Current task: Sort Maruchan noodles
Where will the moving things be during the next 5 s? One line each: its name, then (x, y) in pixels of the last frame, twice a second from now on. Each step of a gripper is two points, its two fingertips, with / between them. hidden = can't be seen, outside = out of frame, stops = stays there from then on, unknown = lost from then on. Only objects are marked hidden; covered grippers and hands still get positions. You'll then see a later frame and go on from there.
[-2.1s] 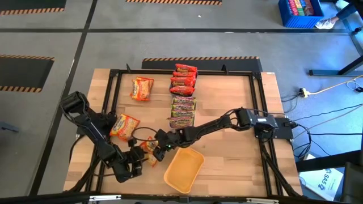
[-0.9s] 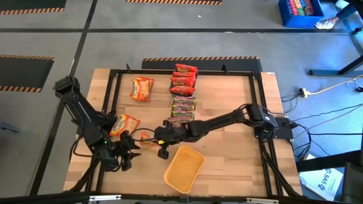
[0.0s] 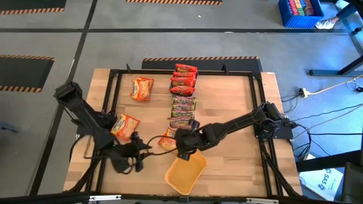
orange Maruchan noodle packet: (169, 139) (174, 139) (161, 153) (146, 160) (145, 159) (145, 158) (147, 155) (147, 155) (145, 154) (155, 152) (171, 152)
robot's left gripper: (152, 148)/(153, 153) (169, 143)/(171, 148) (154, 152)/(155, 157) (140, 161)/(140, 167) (137, 166)/(137, 171) (144, 165)/(144, 170) (149, 162)/(150, 167) (148, 164)/(149, 169) (141, 167)/(141, 172) (140, 168)/(139, 173) (149, 162)/(149, 168)
robot's right gripper: (179, 141)/(180, 138) (190, 138)/(192, 133) (178, 145)/(179, 141) (157, 153)/(159, 147) (147, 156)/(153, 146) (148, 157)/(154, 149) (148, 158)/(155, 151) (149, 156)/(151, 154) (148, 155)/(148, 155) (157, 153)/(157, 153) (192, 163)/(192, 163)

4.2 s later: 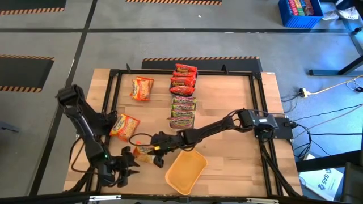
orange Maruchan noodle packet: (145, 153) (161, 152) (177, 151) (189, 150) (186, 146) (184, 142) stops
orange Maruchan noodle packet: (125, 127) (125, 127) (125, 127) (125, 127) (125, 127) (125, 127) (125, 128) (125, 128) (127, 129) (134, 133) (140, 138)
yellow plastic tray: (186, 171) (185, 168) (185, 166) (184, 163) (182, 159) (181, 154) stops
robot's left gripper: (140, 167)/(139, 172) (142, 165)/(142, 171) (152, 160)/(152, 165) (159, 158)/(160, 163) (167, 163)/(167, 168) (166, 164)/(167, 169) (159, 159)/(159, 164) (130, 123)/(134, 125) (136, 128)/(139, 131) (142, 149)/(142, 154) (140, 136)/(142, 140)
robot's right gripper: (148, 154)/(148, 153) (166, 157)/(166, 156) (195, 161)/(195, 161) (192, 150)/(192, 150) (187, 143)/(188, 143) (186, 145)/(187, 138) (188, 153)/(188, 143) (181, 152)/(179, 143) (179, 154)/(178, 144) (174, 154)/(174, 145) (162, 146)/(163, 136)

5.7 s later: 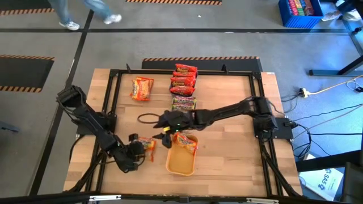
orange Maruchan noodle packet: (143, 148) (144, 148) (146, 147) (146, 147) (146, 147) (144, 147) (142, 144) (146, 144) (159, 149) (172, 153) (180, 152)
robot's left gripper: (145, 151)/(145, 156) (141, 157)/(140, 162) (144, 153)/(145, 158) (147, 151)/(147, 156) (147, 151)/(148, 156) (147, 151)/(147, 156) (141, 154)/(141, 159) (134, 157)/(133, 162) (136, 150)/(136, 156) (139, 147)/(138, 153) (140, 146)/(140, 151)
robot's right gripper: (153, 137)/(154, 128) (144, 141)/(148, 130) (144, 142)/(149, 133) (146, 147)/(151, 138) (143, 151)/(145, 144) (144, 147)/(144, 146) (143, 145)/(143, 145) (144, 140)/(144, 140) (166, 150)/(166, 150) (178, 152)/(178, 152) (181, 153)/(181, 153)

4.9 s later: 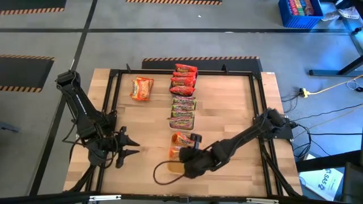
orange Maruchan noodle packet: (141, 90) (141, 90) (141, 90) (141, 90) (141, 90) (141, 90) (141, 90) (142, 99) (142, 125) (146, 142) (147, 140)
robot's left gripper: (140, 146)/(140, 151) (142, 143)/(142, 148) (143, 141)/(144, 146) (144, 140)/(144, 145) (149, 131)/(150, 136) (140, 90)/(143, 93) (138, 70)/(142, 72) (141, 85)/(144, 87) (141, 114)/(144, 118) (152, 133)/(153, 138) (145, 147)/(146, 152)
robot's right gripper: (182, 153)/(182, 153) (183, 150)/(183, 150) (181, 146)/(181, 146) (181, 147)/(182, 146) (181, 152)/(181, 143) (187, 139)/(188, 131) (185, 137)/(186, 130) (185, 138)/(187, 130) (186, 140)/(186, 132) (187, 147)/(187, 140) (173, 152)/(172, 143)

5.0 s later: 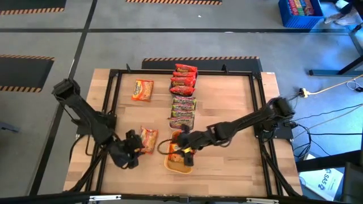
orange Maruchan noodle packet: (147, 140) (146, 141) (146, 142) (146, 143) (146, 143) (146, 144) (146, 145) (147, 148) (147, 149) (149, 150) (150, 150)
robot's left gripper: (145, 147)/(146, 152) (140, 151)/(141, 156) (138, 146)/(139, 150) (136, 142)/(137, 146) (138, 131)/(140, 137) (138, 131)/(140, 139) (143, 135)/(144, 141) (141, 141)/(141, 146) (142, 142)/(143, 147) (142, 144)/(144, 149) (147, 144)/(149, 149)
robot's right gripper: (173, 152)/(172, 143) (148, 144)/(149, 137) (148, 144)/(150, 138) (151, 151)/(152, 145) (156, 162)/(155, 154) (165, 165)/(166, 156) (170, 163)/(171, 155) stops

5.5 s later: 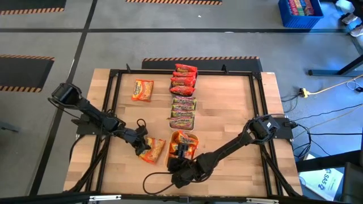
orange Maruchan noodle packet: (152, 150) (152, 151) (151, 149) (159, 139) (168, 145) (177, 151) (182, 155) (180, 156) (178, 159) (175, 159) (175, 159)
robot's left gripper: (150, 147)/(151, 149) (150, 149)/(150, 149) (149, 147)/(149, 148) (157, 138)/(157, 139) (175, 155)/(175, 156) (174, 159)/(173, 159) (176, 159)/(175, 161) (177, 154)/(173, 160) (168, 150)/(165, 156) (155, 154)/(152, 160) (156, 158)/(153, 165)
robot's right gripper: (169, 162)/(170, 154) (170, 163)/(172, 155) (187, 156)/(191, 148) (206, 146)/(212, 141) (210, 144)/(216, 139) (210, 144)/(216, 140) (208, 145)/(214, 140) (208, 145)/(214, 140) (204, 147)/(210, 142) (187, 157)/(191, 150) (181, 161)/(184, 153)

